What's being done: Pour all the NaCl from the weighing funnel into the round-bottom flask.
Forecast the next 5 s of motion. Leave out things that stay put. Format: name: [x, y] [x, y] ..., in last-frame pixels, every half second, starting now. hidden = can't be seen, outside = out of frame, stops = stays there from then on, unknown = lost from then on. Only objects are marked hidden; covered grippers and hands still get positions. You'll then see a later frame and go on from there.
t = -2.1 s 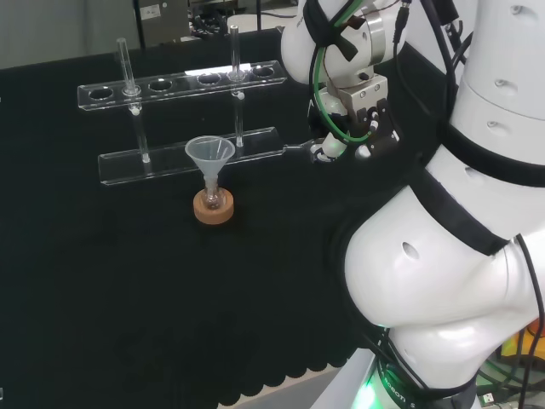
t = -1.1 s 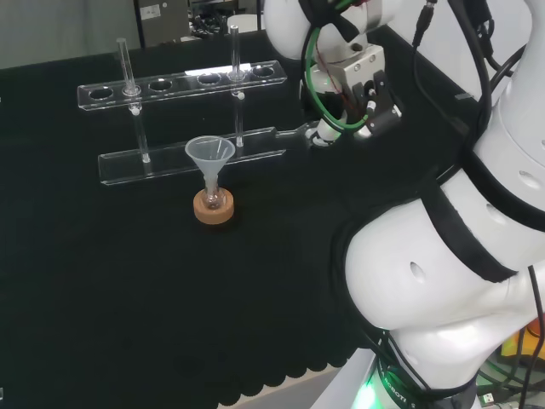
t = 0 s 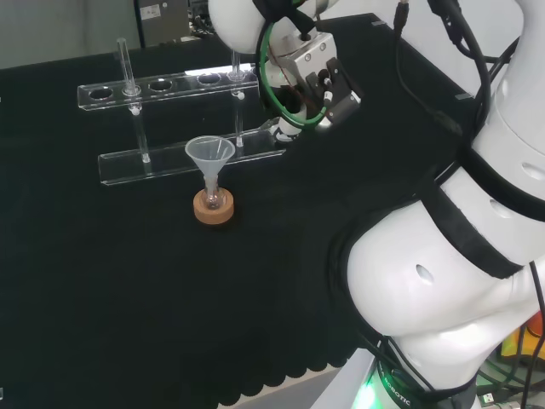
glass weighing funnel: [266, 130] [258, 132] [250, 133] [243, 134] [236, 131] [232, 117] [235, 106] [238, 119] [241, 132] [242, 133] [236, 136]
robot's hand: [277, 133] [269, 130] [261, 133] [257, 134] [254, 133] [240, 117] [252, 90] [250, 122] [256, 133] stops

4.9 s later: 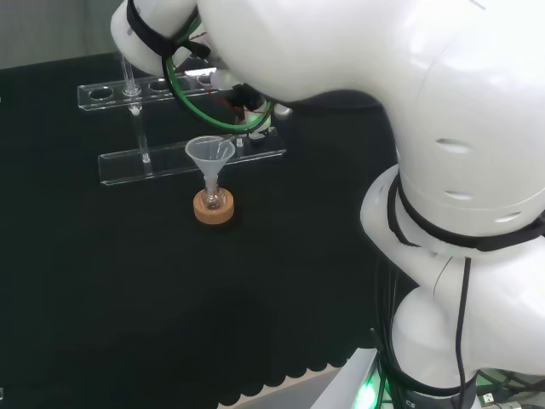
glass weighing funnel: [238, 135] [227, 140] hidden hidden hidden hidden hidden hidden hidden hidden hidden
robot's hand: [253, 131] [248, 132] [247, 128] [238, 130] [245, 125] [247, 122] [240, 124] [242, 123] [241, 123] [235, 124] [236, 122]

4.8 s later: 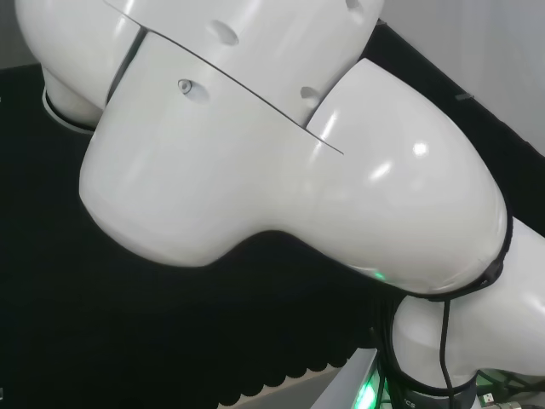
robot's hand: [237, 123] [236, 122] [236, 121] [236, 119] [239, 118] [240, 114] [241, 110] [242, 112] [234, 116] [234, 113] [237, 111]

